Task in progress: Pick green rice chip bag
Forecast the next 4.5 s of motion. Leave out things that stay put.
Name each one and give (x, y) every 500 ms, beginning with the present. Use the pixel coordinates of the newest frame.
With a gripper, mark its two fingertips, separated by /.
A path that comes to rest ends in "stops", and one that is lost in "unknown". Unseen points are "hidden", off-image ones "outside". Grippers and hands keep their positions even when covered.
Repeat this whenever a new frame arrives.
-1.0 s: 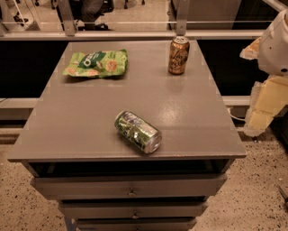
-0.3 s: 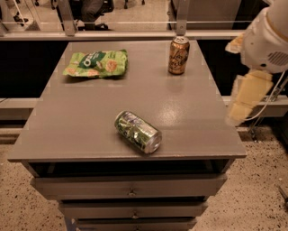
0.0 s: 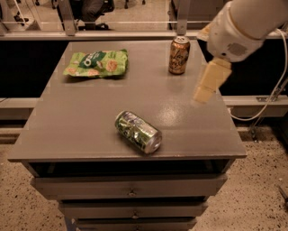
green rice chip bag: (96, 64) (96, 64) (96, 64) (96, 64) (96, 64) (96, 64) (96, 64) (94, 63) (88, 57) (81, 51)
robot gripper: (196, 104)/(198, 36) (141, 80)/(155, 24) (122, 76)/(139, 27) (111, 76)/(129, 32) (94, 75)/(111, 38) (90, 79)/(105, 45) (91, 78)/(102, 53) (92, 73)/(99, 57) (88, 64)/(93, 53) (81, 57)/(86, 46)

